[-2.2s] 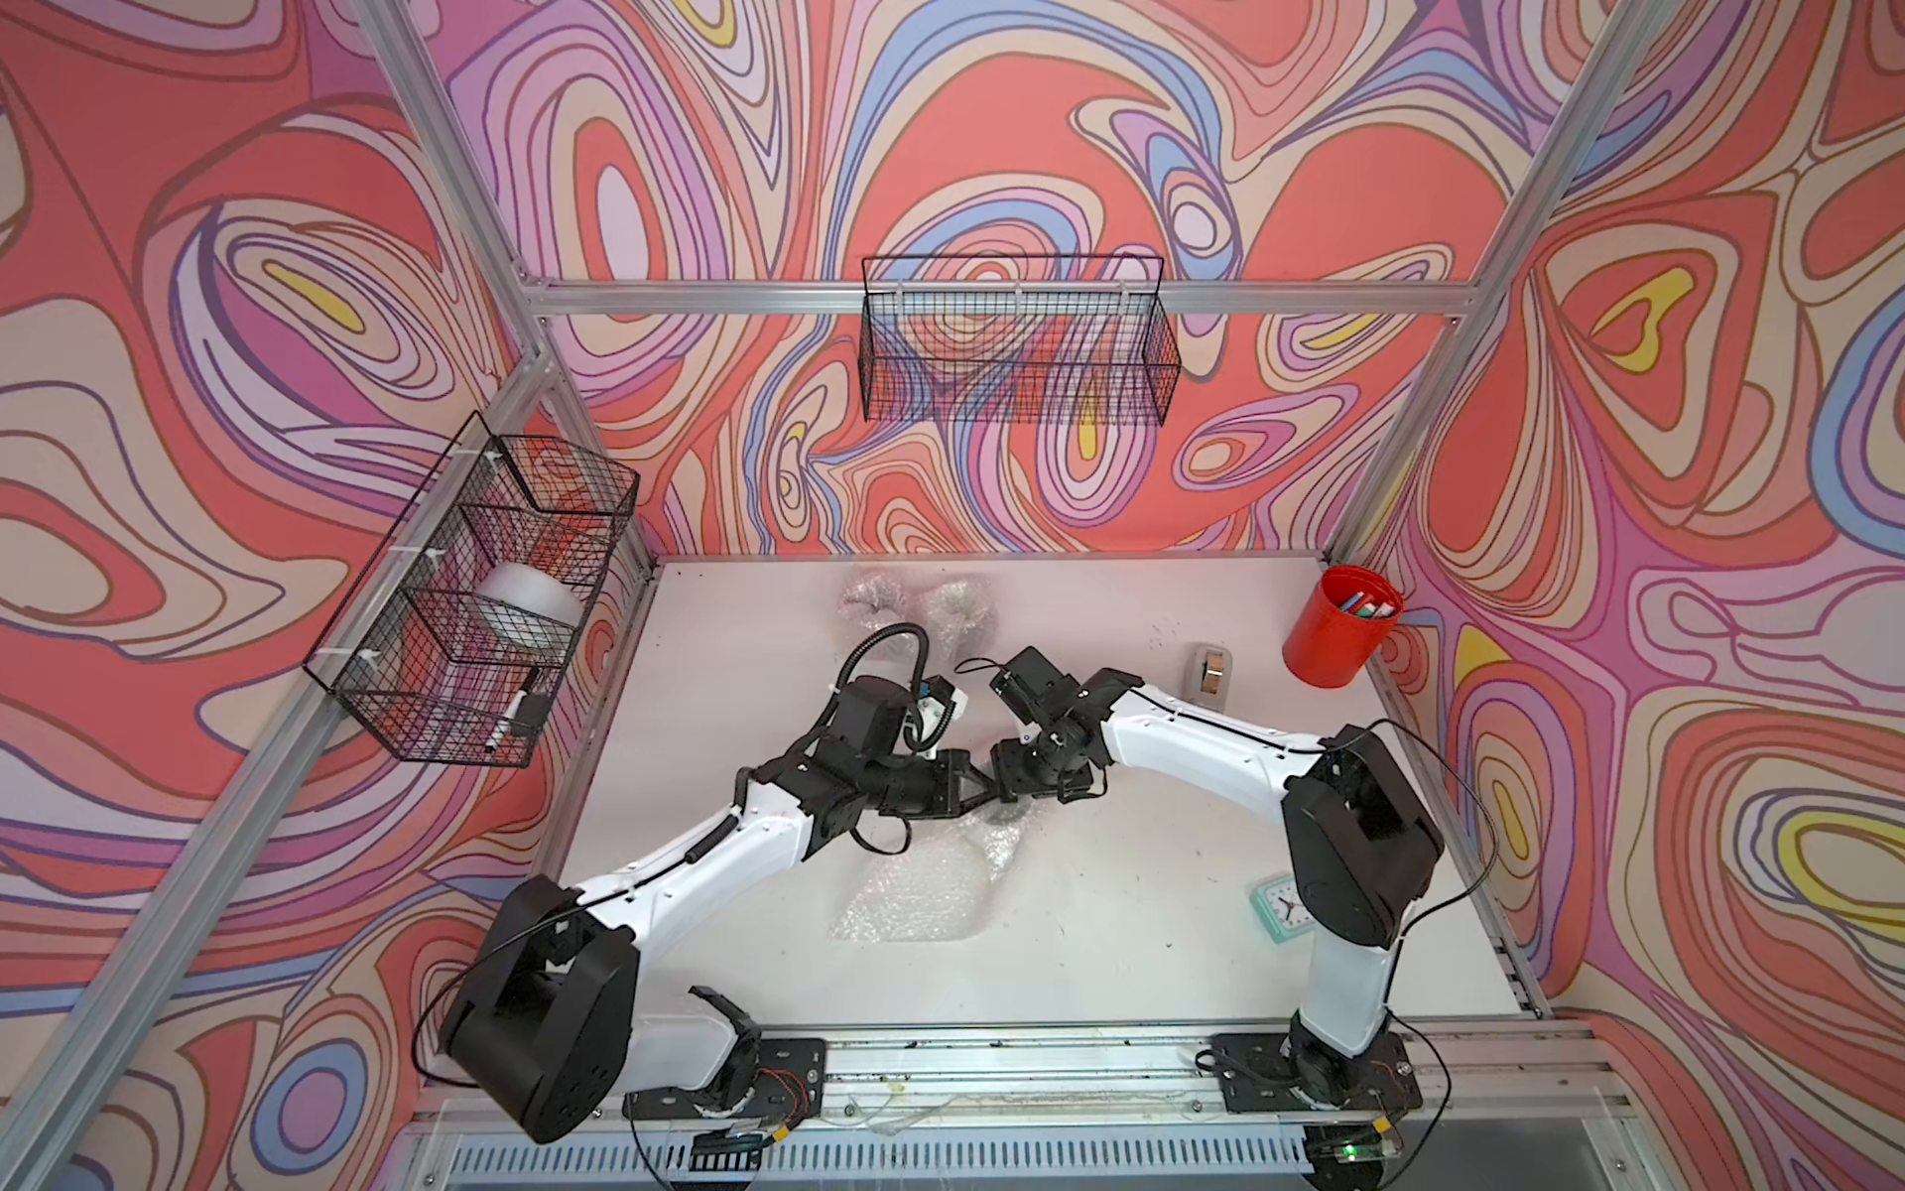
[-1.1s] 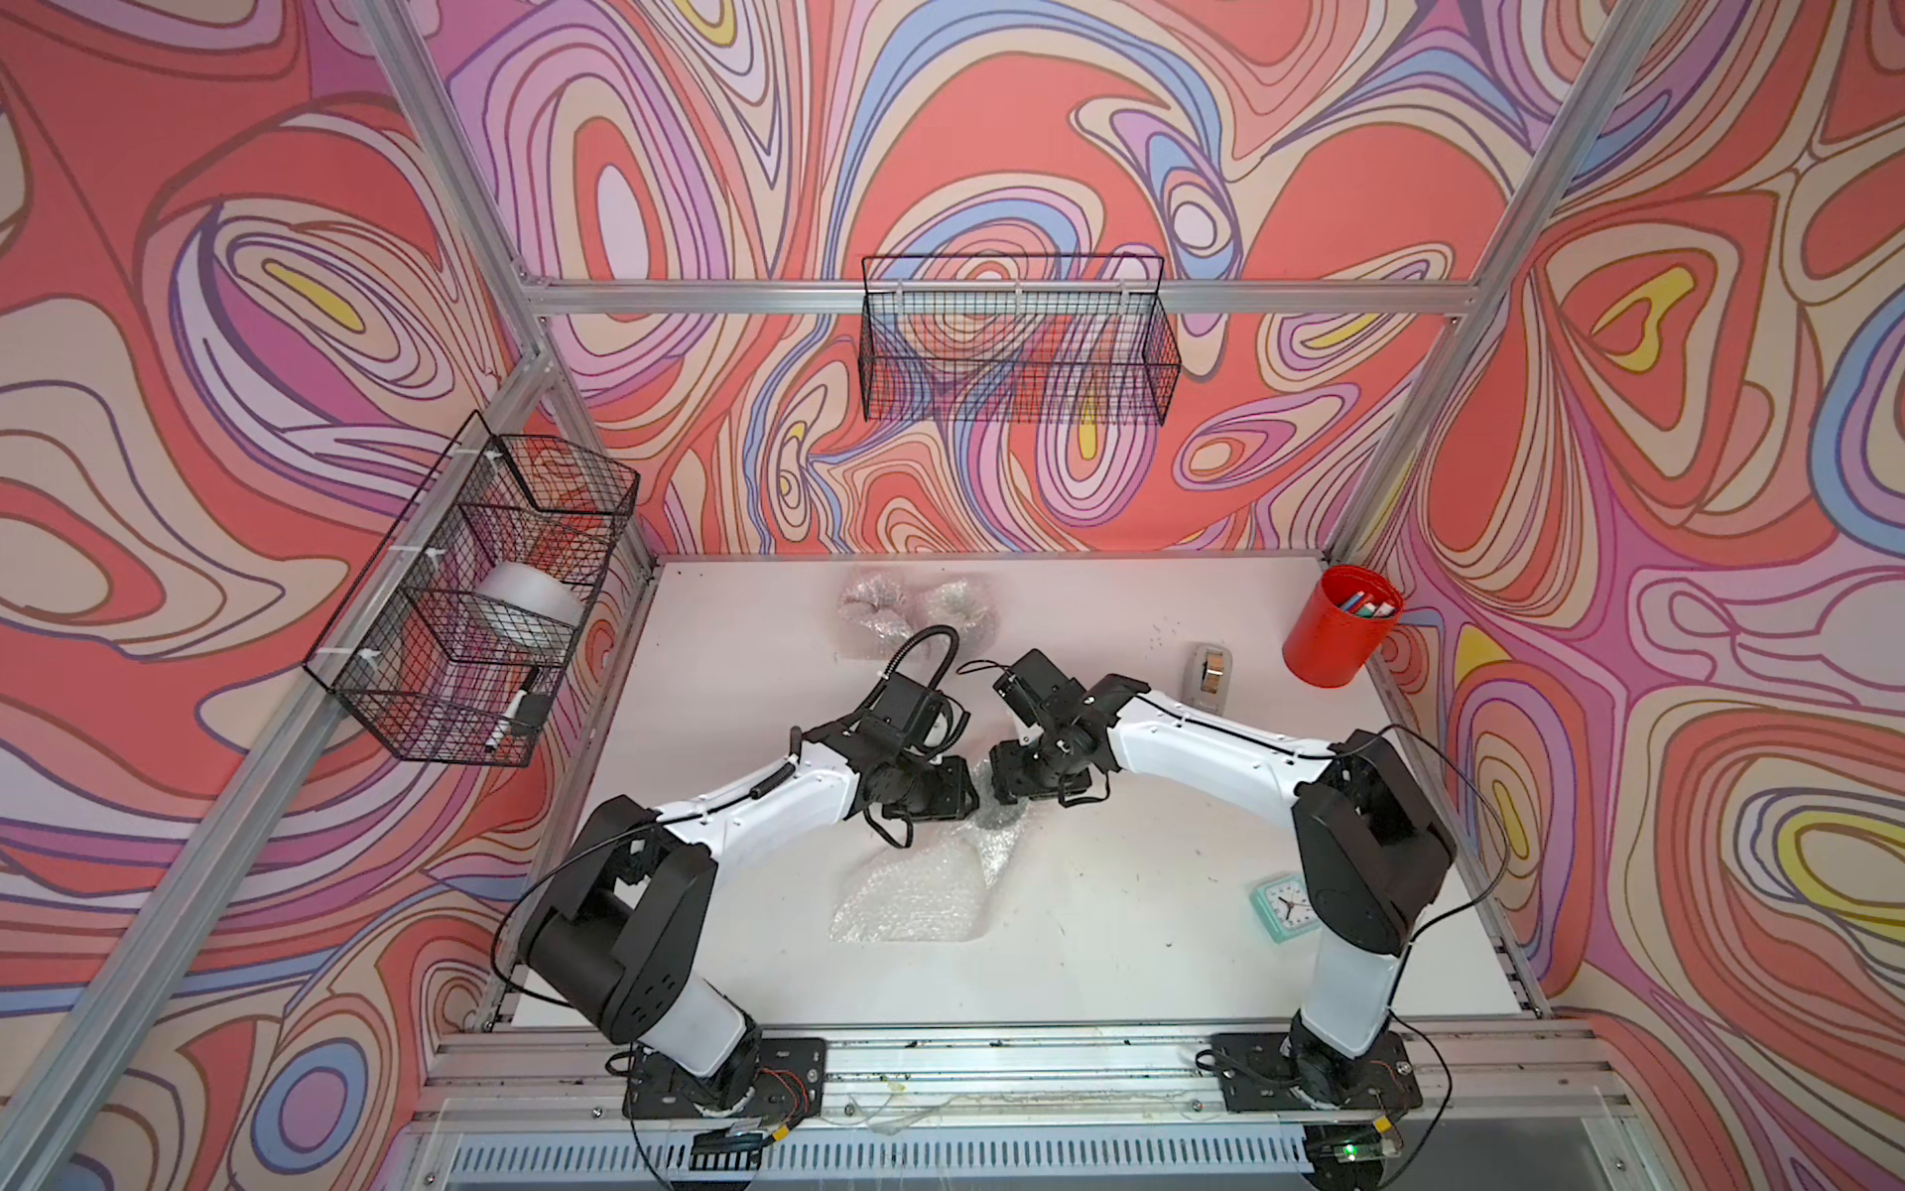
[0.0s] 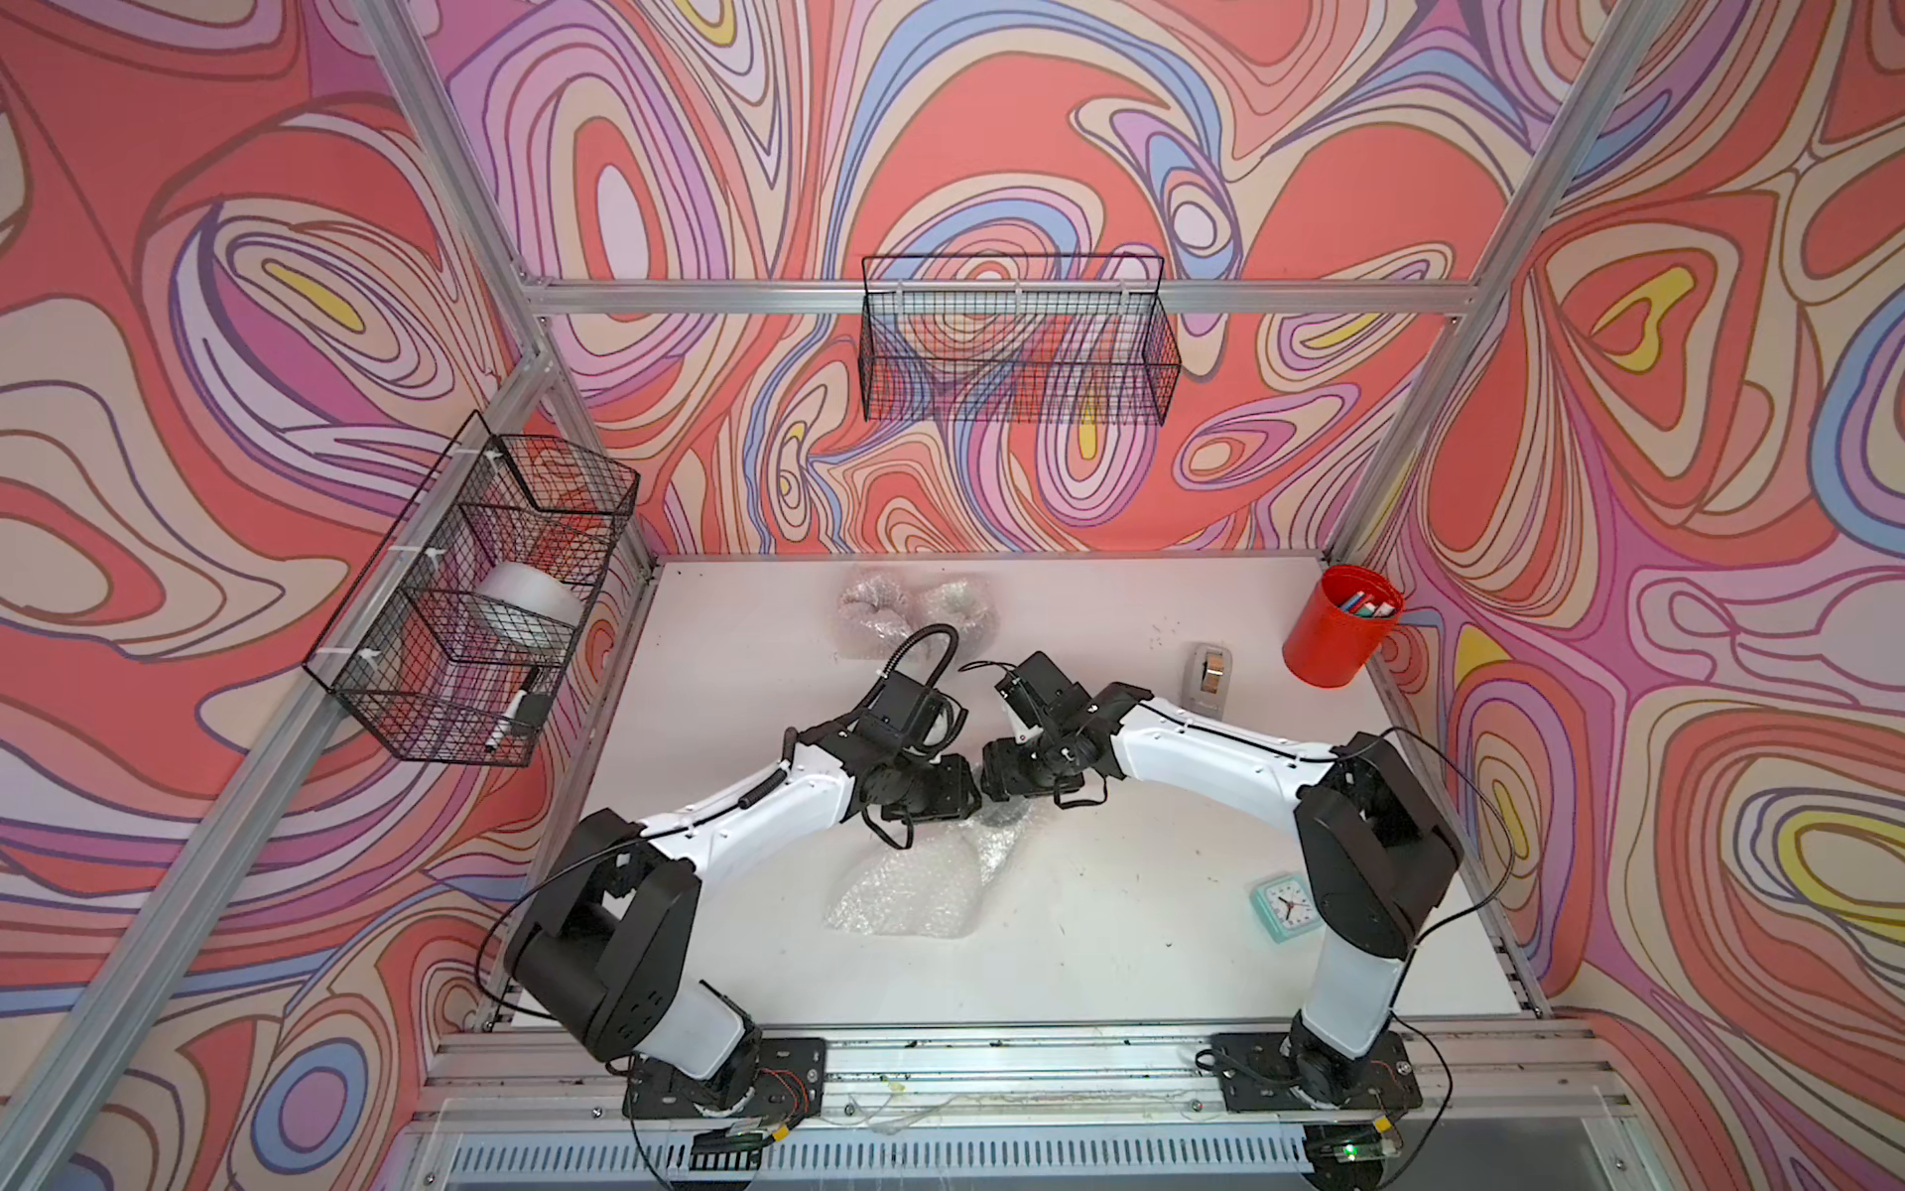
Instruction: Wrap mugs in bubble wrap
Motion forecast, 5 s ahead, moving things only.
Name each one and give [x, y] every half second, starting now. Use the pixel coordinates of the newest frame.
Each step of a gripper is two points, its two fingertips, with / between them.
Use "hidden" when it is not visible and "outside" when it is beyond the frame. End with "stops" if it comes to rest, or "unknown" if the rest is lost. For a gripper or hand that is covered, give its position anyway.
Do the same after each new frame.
clear bubble wrap sheet: [938, 866] [938, 866] [938, 866] [938, 865] [941, 862] [946, 861] [958, 851] [986, 827] [991, 815] stops
robot's left gripper: [953, 807]/[981, 804] [966, 821]/[978, 820] [968, 841]/[993, 841] [814, 874]/[860, 859] [815, 911]/[873, 893] [843, 926]/[872, 916] [881, 883]/[884, 883] [951, 815]/[953, 815] [977, 789]/[978, 789] [984, 781]/[985, 781] [993, 779]/[994, 778]

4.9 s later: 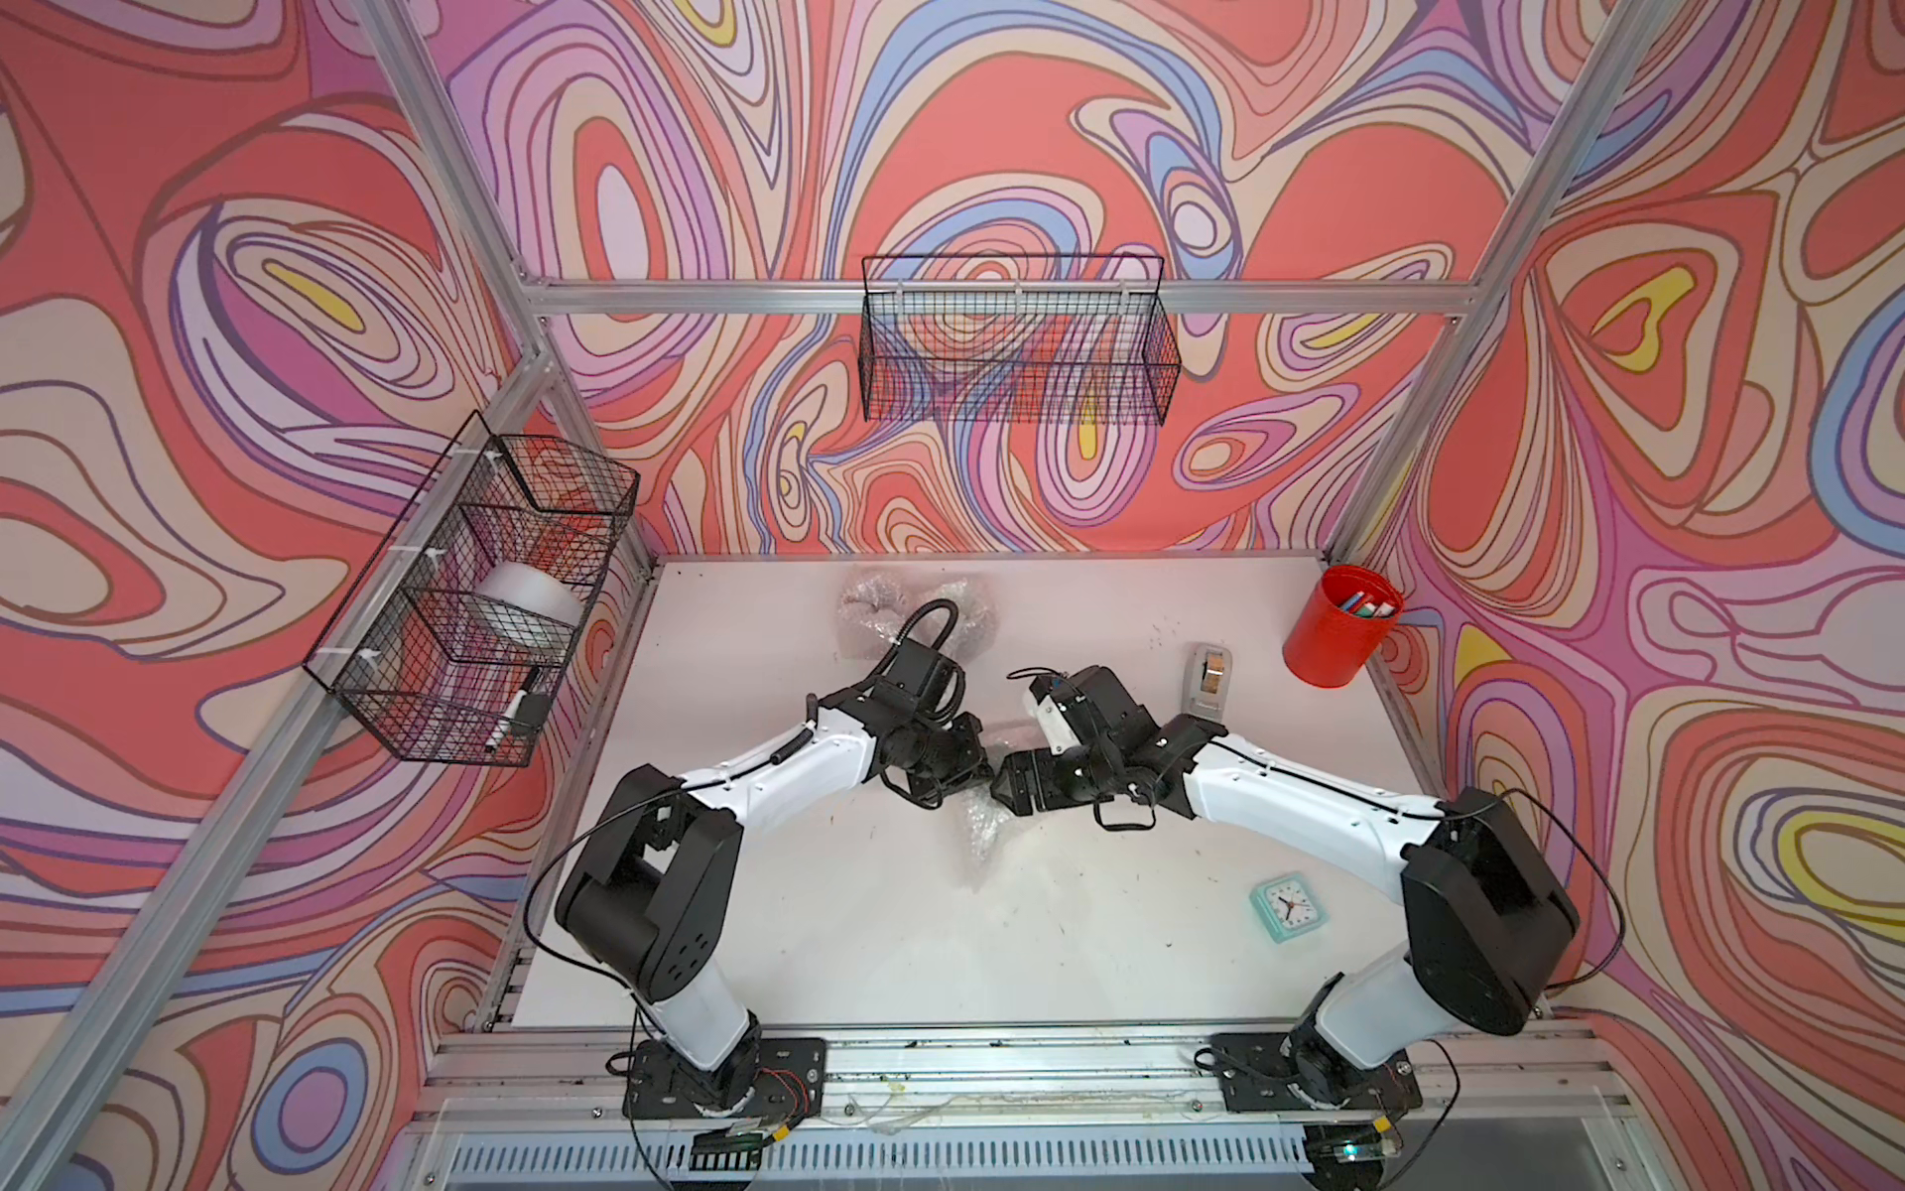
robot's left gripper: [992, 778]/[993, 777] [993, 779]/[994, 778] [968, 753]/[998, 736] [915, 771]/[959, 769] [925, 781]/[967, 781] [938, 786]/[978, 783] stops
robot's right gripper: [993, 791]/[1046, 783] [987, 793]/[1038, 786] [987, 795]/[1034, 787] [981, 787]/[1025, 777] [980, 787]/[1023, 776] [995, 764]/[1034, 758] [1009, 739]/[1024, 736] [981, 726]/[995, 721] [1146, 662]/[1172, 672] [1226, 680]/[1243, 698] [1209, 691]/[1223, 707]

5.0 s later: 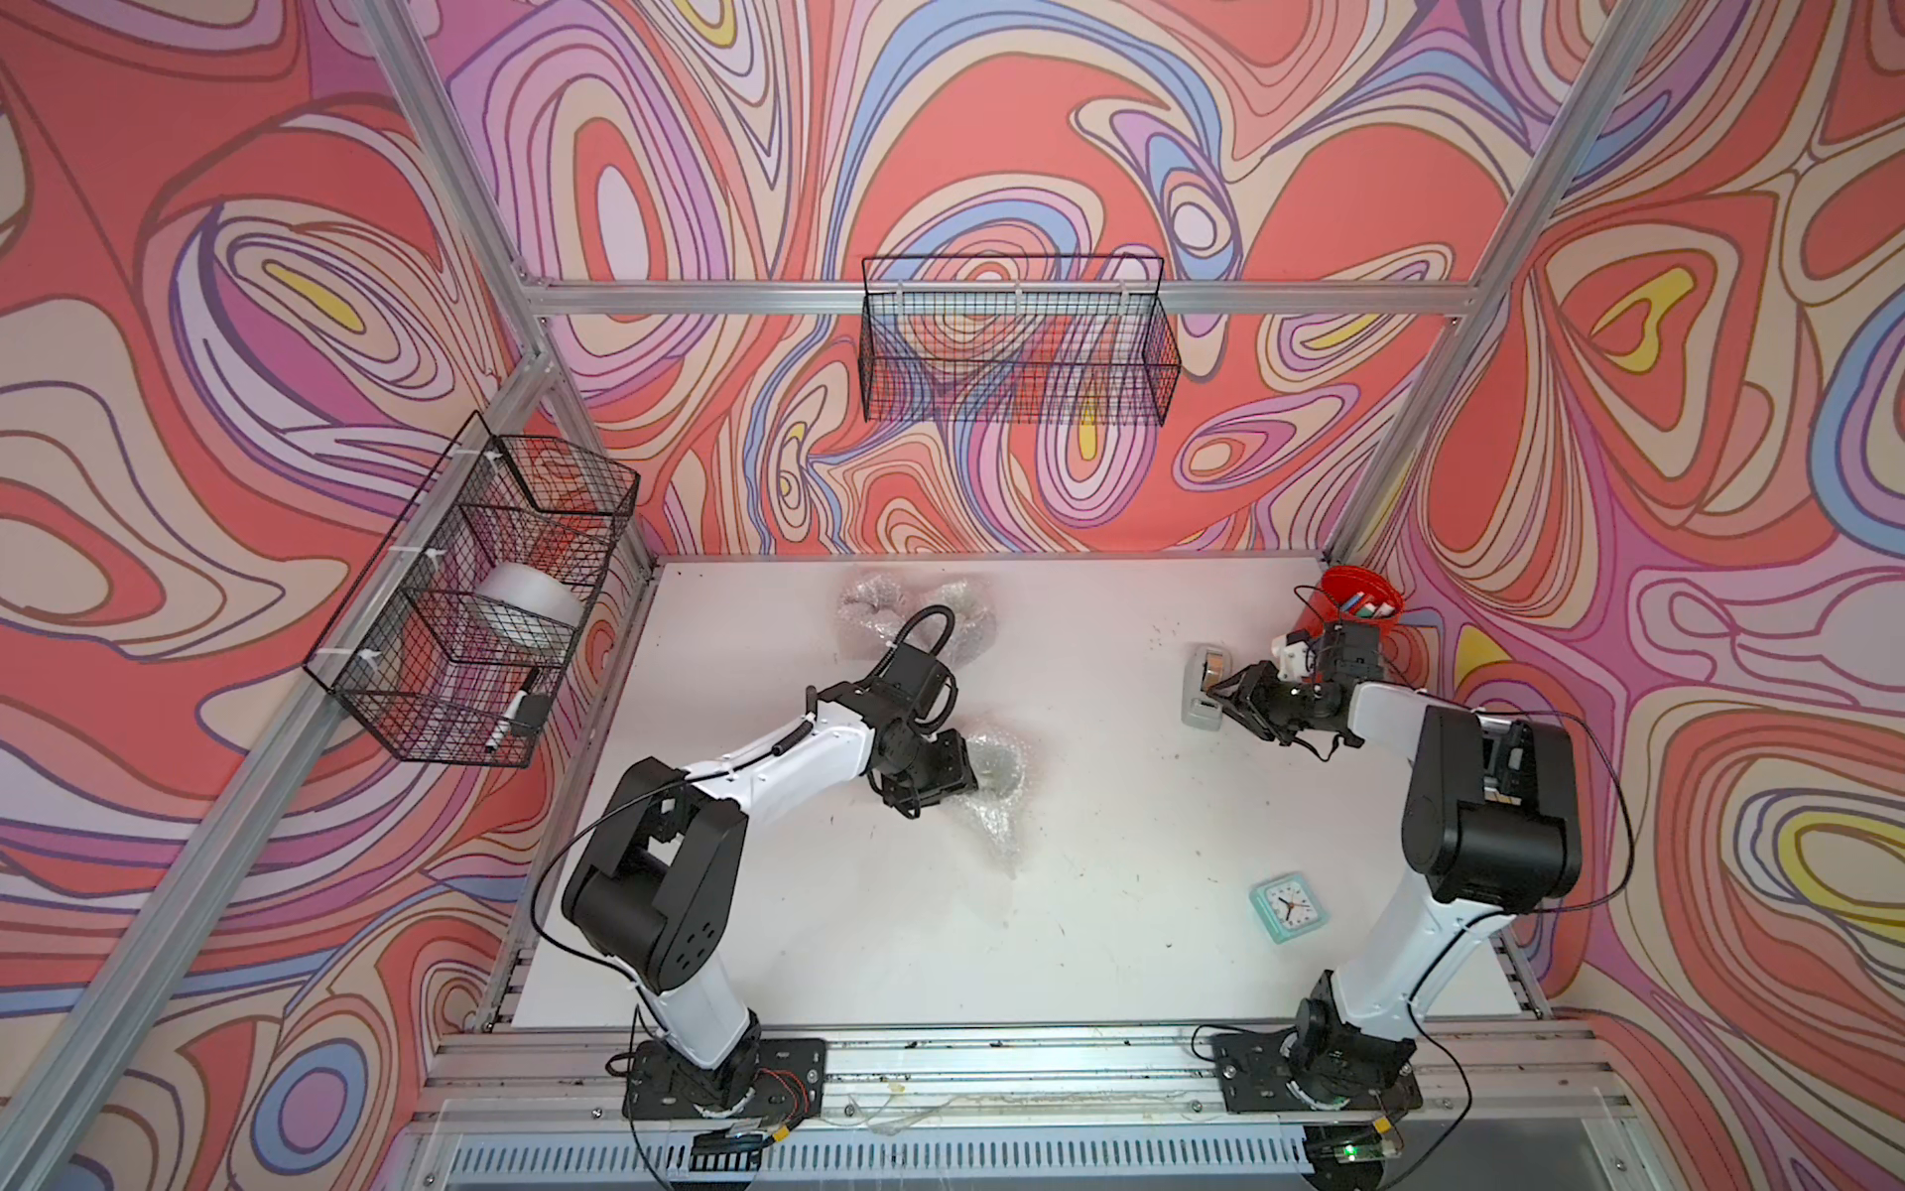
robot's right gripper: [1209, 691]/[1223, 707] [1201, 681]/[1212, 696] [1207, 690]/[1207, 691] [1212, 671]/[1213, 672] [1192, 726]/[1193, 726] [1199, 762]/[1199, 763] [1202, 791]/[1203, 792] [1219, 796]/[1219, 796] [1223, 797]/[1223, 797] [1236, 825]/[1236, 826] [1113, 696]/[1114, 697]

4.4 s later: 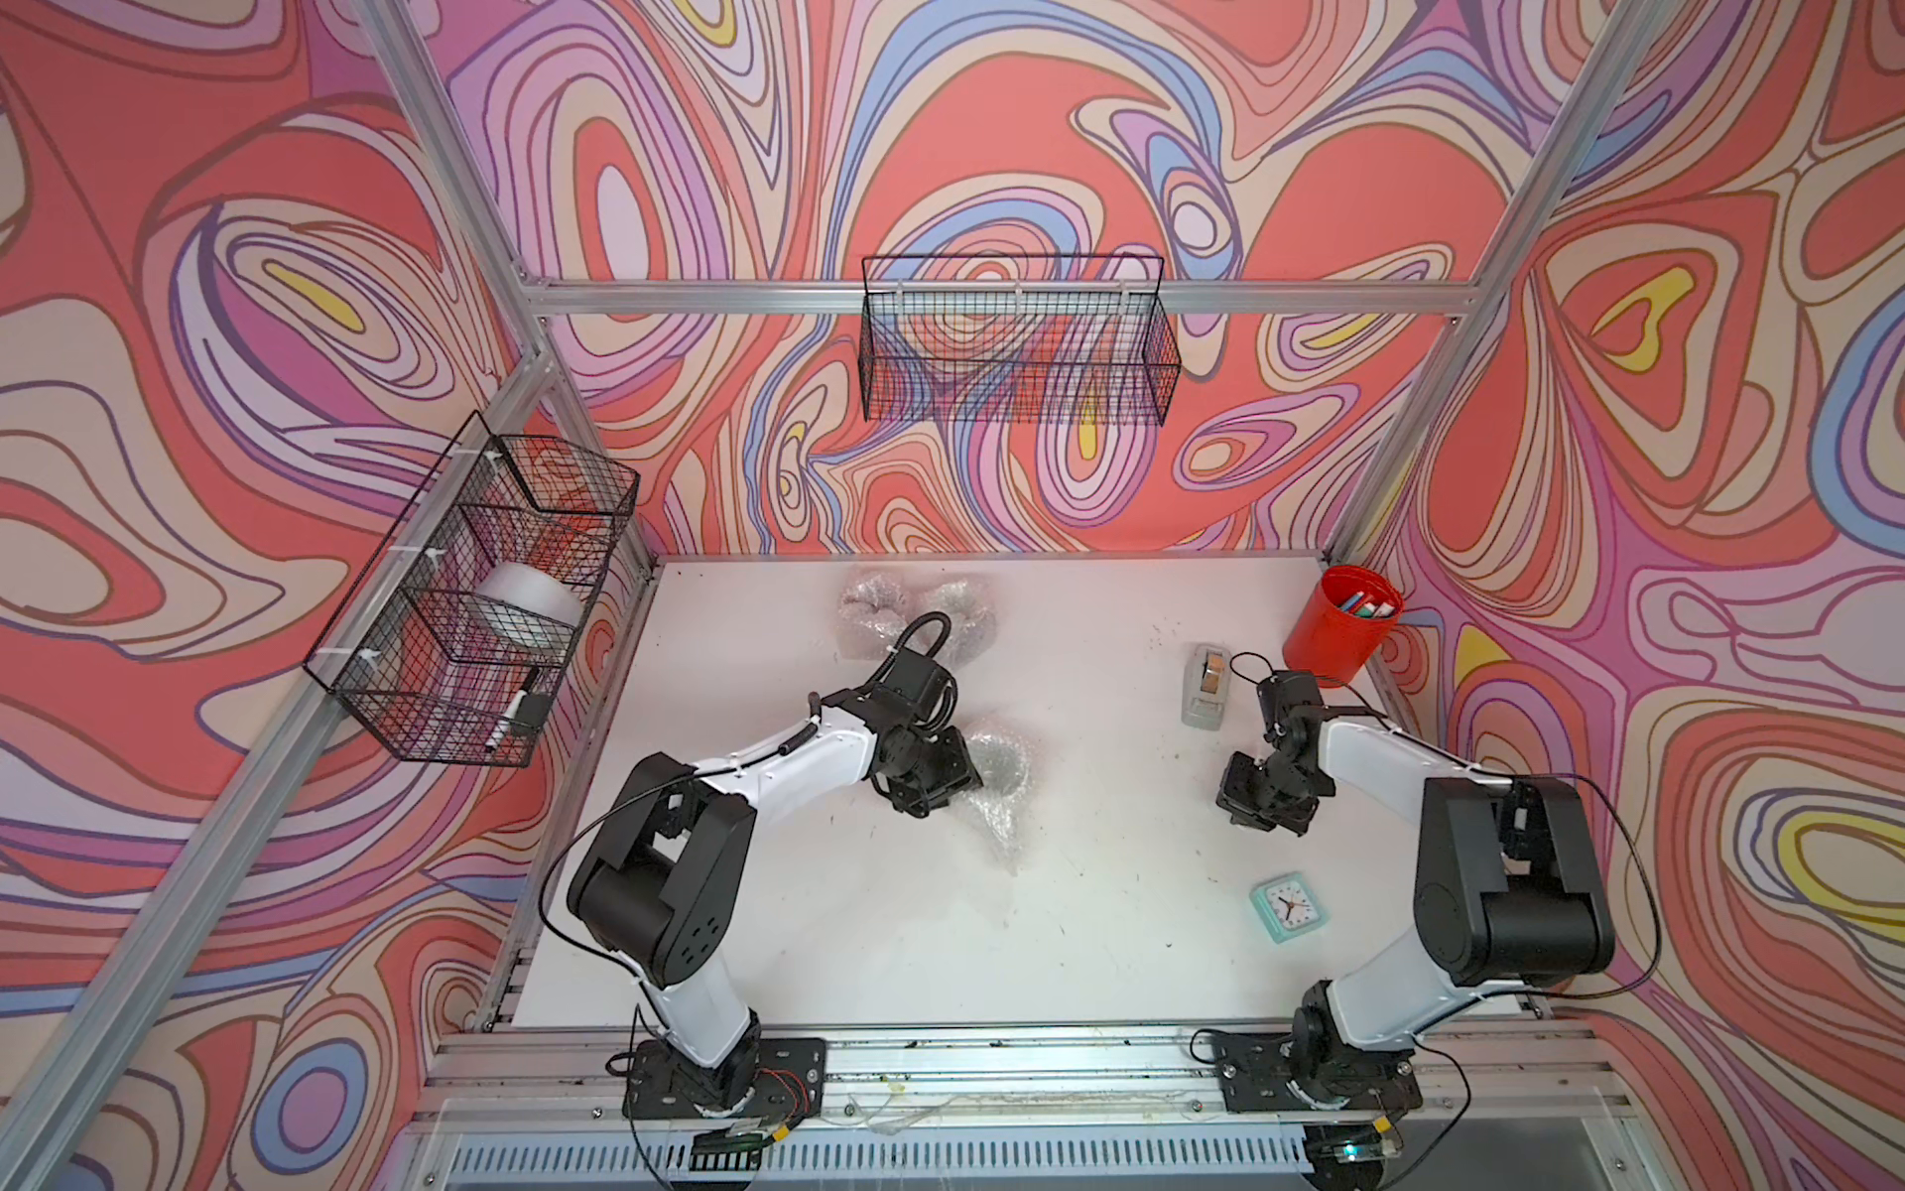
robot's right gripper: [1235, 820]/[1236, 821] [1141, 704]/[1141, 705] [1016, 697]/[1016, 697] [1007, 735]/[1007, 736] [1013, 787]/[1013, 788] [1012, 802]/[1013, 803] [1010, 801]/[1013, 802] [1003, 784]/[1025, 794] [1022, 794]/[1047, 806] [1022, 775]/[1022, 775] [1023, 751]/[1024, 751]

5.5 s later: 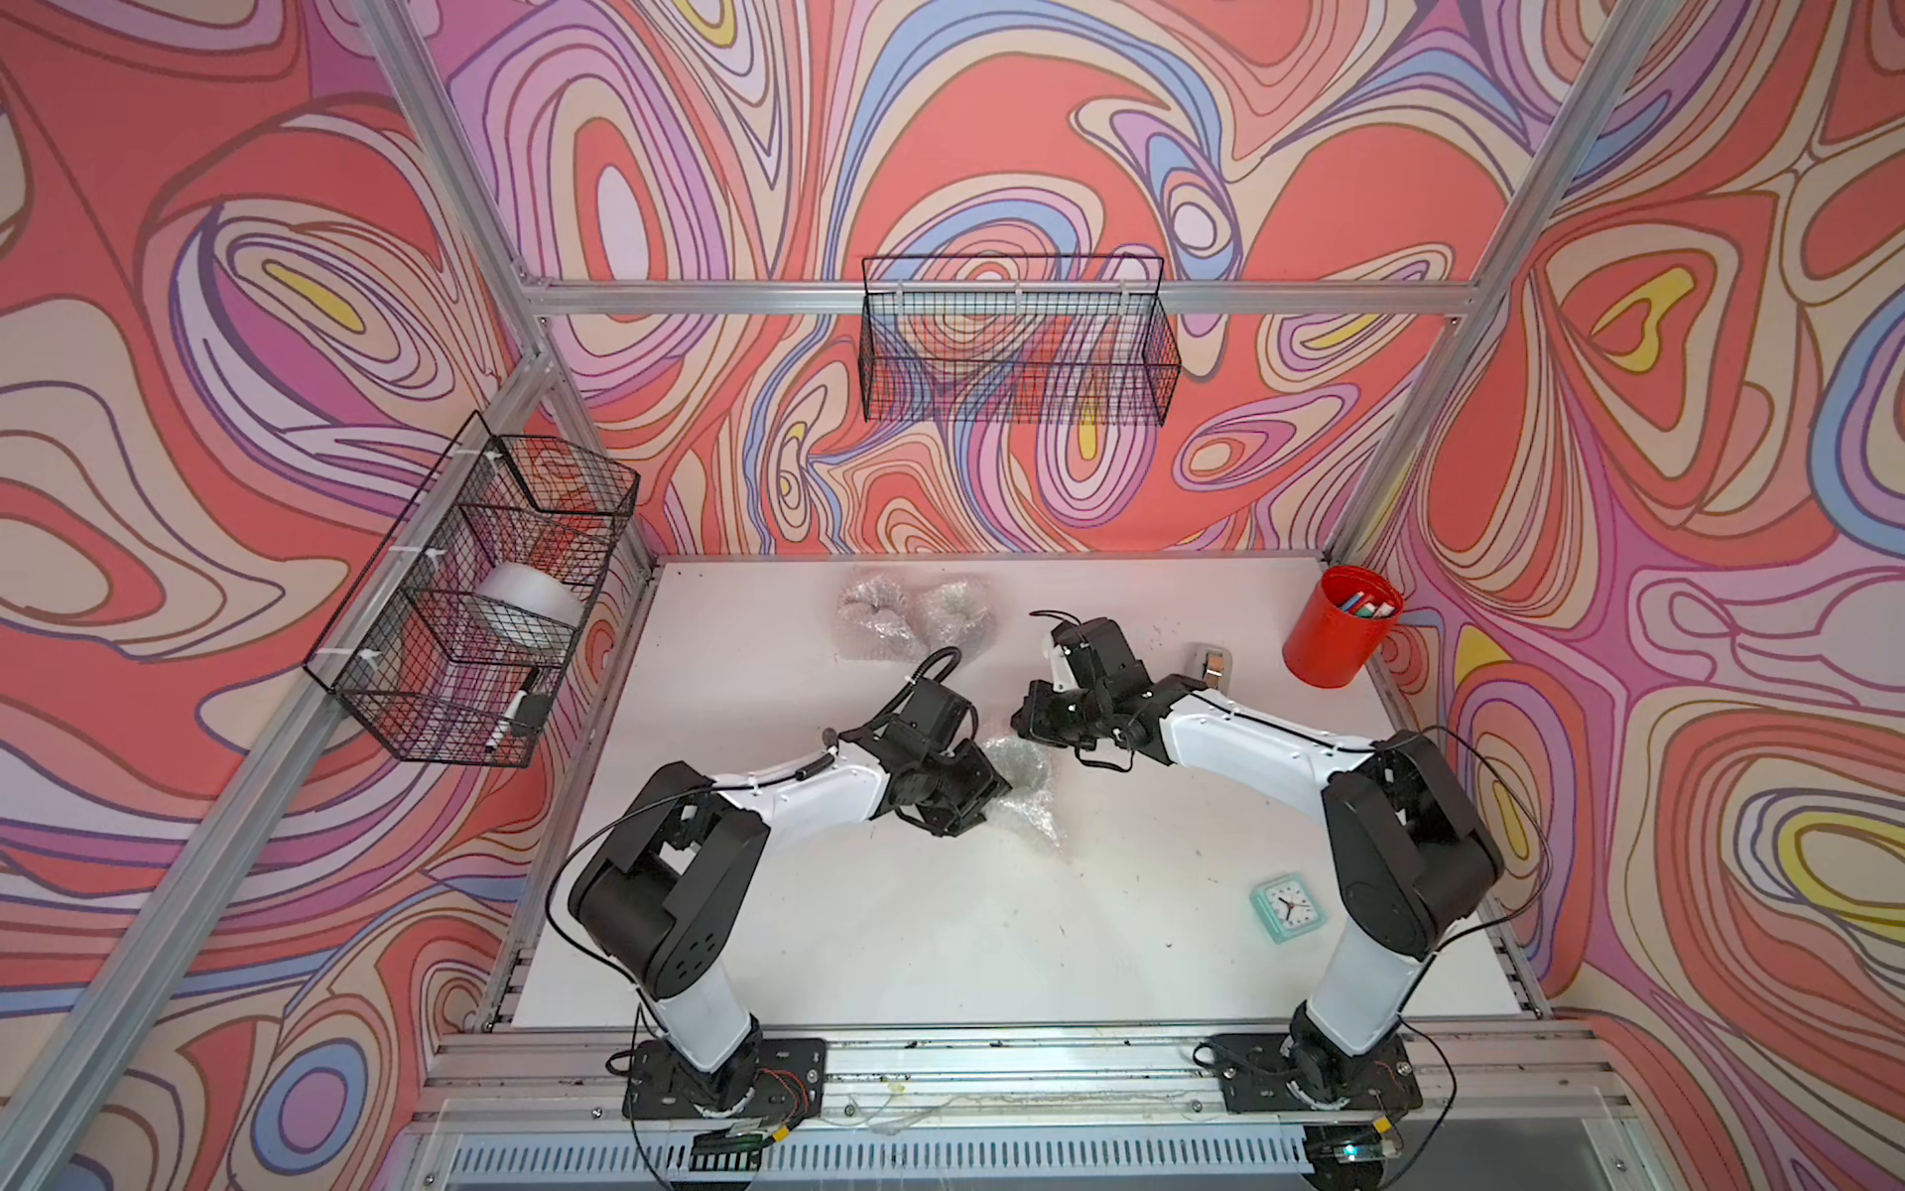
grey mug: [1015, 768] [1015, 768] [1015, 768] [1015, 768] [1018, 767] [1027, 762] [1009, 780] [997, 774] [1023, 692] [1049, 610] [1060, 578]
clear bubble wrap sheet: [1021, 786] [1021, 786] [1021, 786] [1021, 786] [1023, 786] [1030, 783] [1012, 789] [1000, 780] [1025, 701] [1050, 621] [1060, 590]
robot's left gripper: [988, 816]/[1011, 793] [988, 817]/[1012, 793] [988, 817]/[1012, 793] [988, 817]/[1011, 793] [989, 817]/[1012, 794] [973, 819]/[1011, 787] [939, 807]/[981, 774] [846, 796]/[888, 759] [807, 807]/[851, 771] [787, 770]/[853, 734] [711, 785]/[790, 772]
robot's right gripper: [1013, 722]/[1013, 722] [1031, 699]/[1032, 699] [1023, 764]/[1024, 764] [1012, 765]/[1013, 765] [1019, 794]/[1020, 794] [1048, 807]/[1096, 794] [1006, 846]/[1054, 820] [1016, 805]/[1047, 798] [1057, 695]/[1080, 695] [1031, 632]/[1076, 631] [1163, 673]/[1240, 671]

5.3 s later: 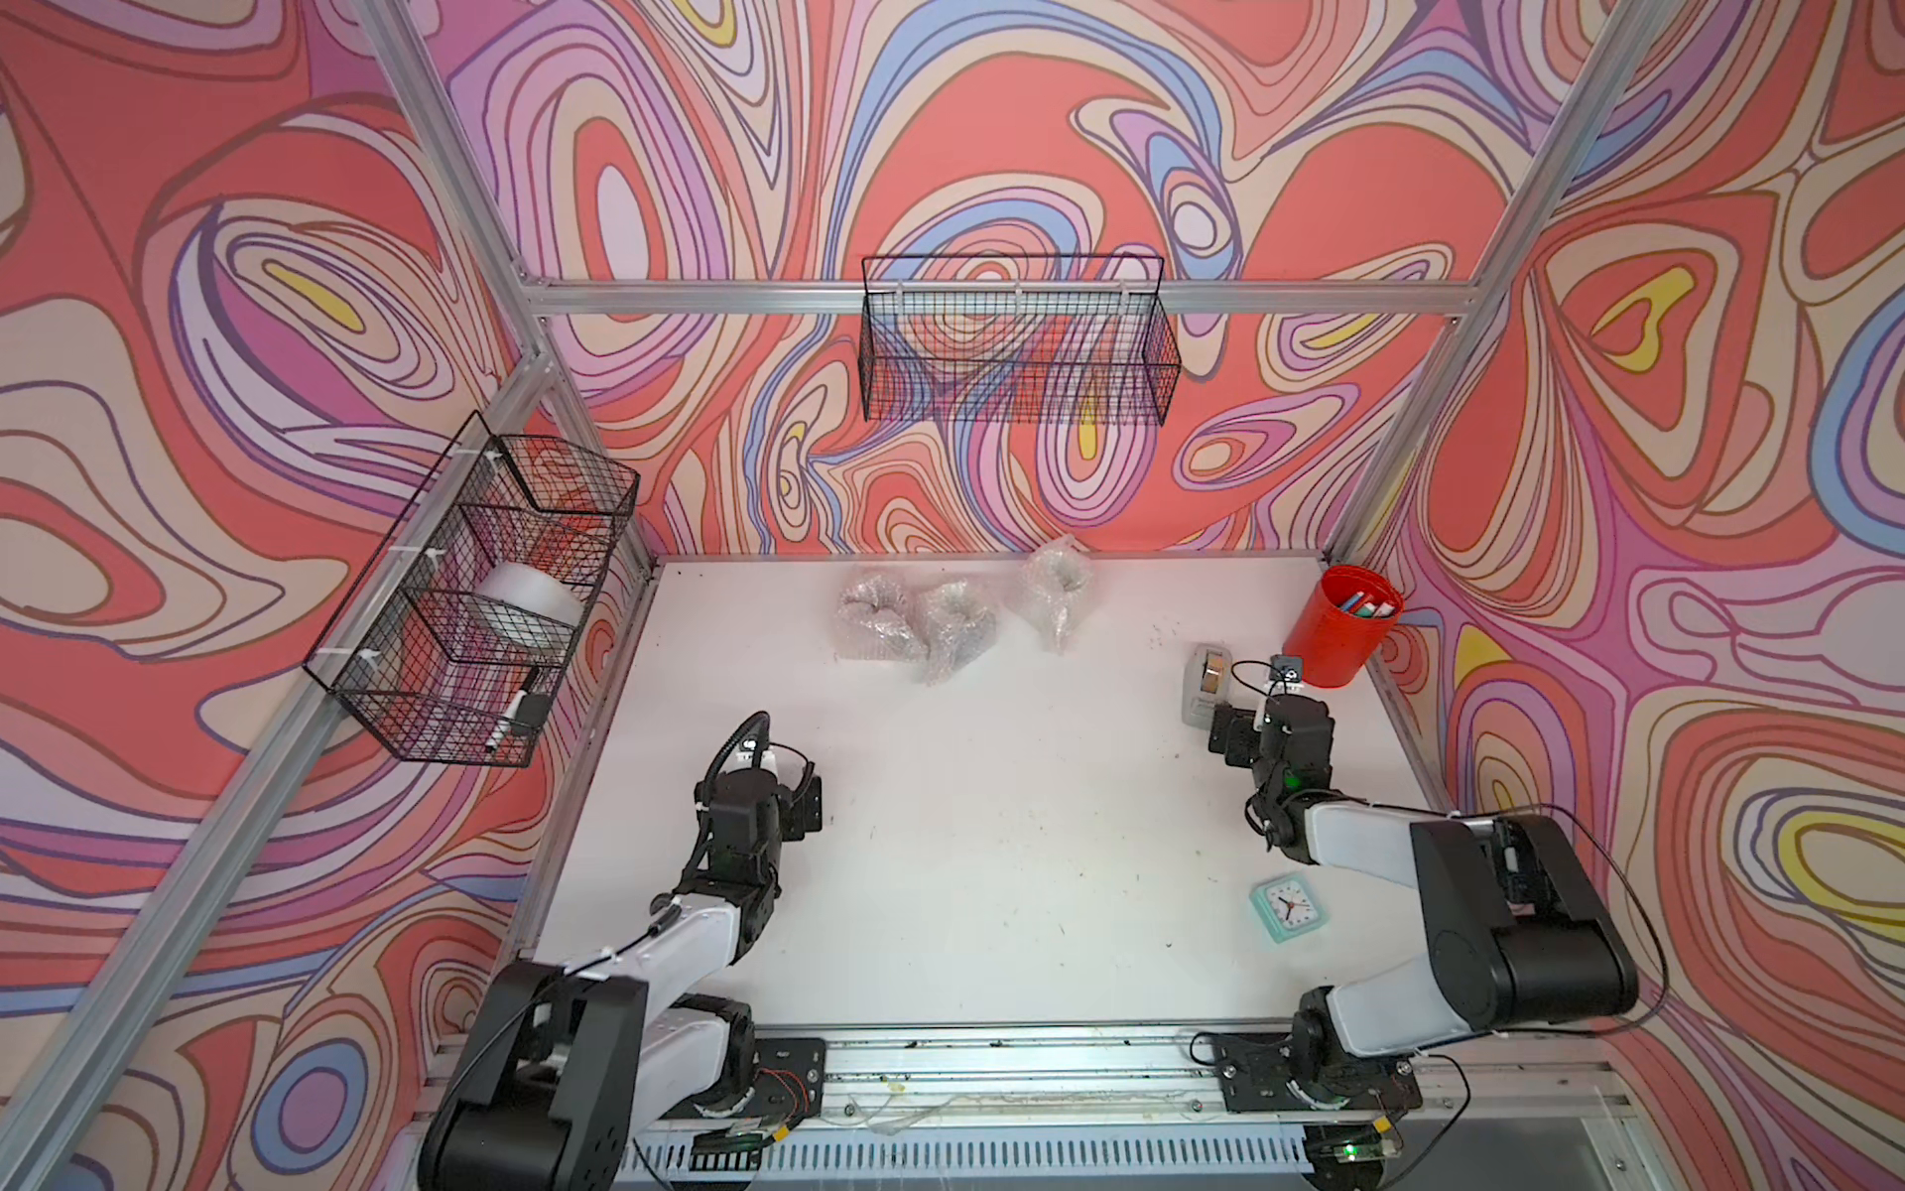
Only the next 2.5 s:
robot's left gripper: [728, 775]/[803, 772] [723, 729]/[795, 722] [744, 735]/[815, 737] [729, 738]/[801, 734] [730, 716]/[801, 712] [730, 712]/[801, 708]
robot's right gripper: [1225, 707]/[1297, 715] [1210, 693]/[1278, 701] stops

